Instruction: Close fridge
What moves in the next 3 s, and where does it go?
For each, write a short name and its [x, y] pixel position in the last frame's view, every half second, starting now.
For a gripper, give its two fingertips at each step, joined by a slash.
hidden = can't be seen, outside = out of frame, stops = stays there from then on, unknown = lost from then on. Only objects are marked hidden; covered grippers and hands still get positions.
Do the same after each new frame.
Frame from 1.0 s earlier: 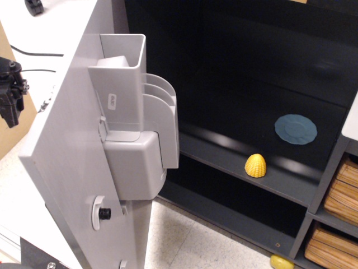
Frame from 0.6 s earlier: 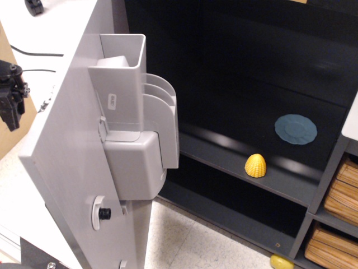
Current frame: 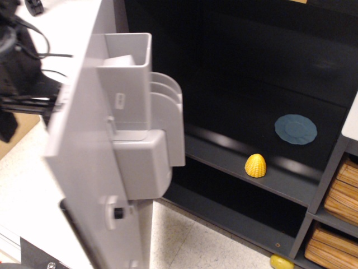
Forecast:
gray toy fridge door: [109, 147] [156, 145] [203, 140] [221, 132] [227, 124] [230, 118] [230, 117]
black robot gripper: [6, 142]/[58, 151] [65, 149]/[119, 158] [139, 142]/[193, 147] [192, 135]/[244, 137] [223, 122]/[273, 123] [239, 116]/[287, 117] [211, 112]/[260, 111]

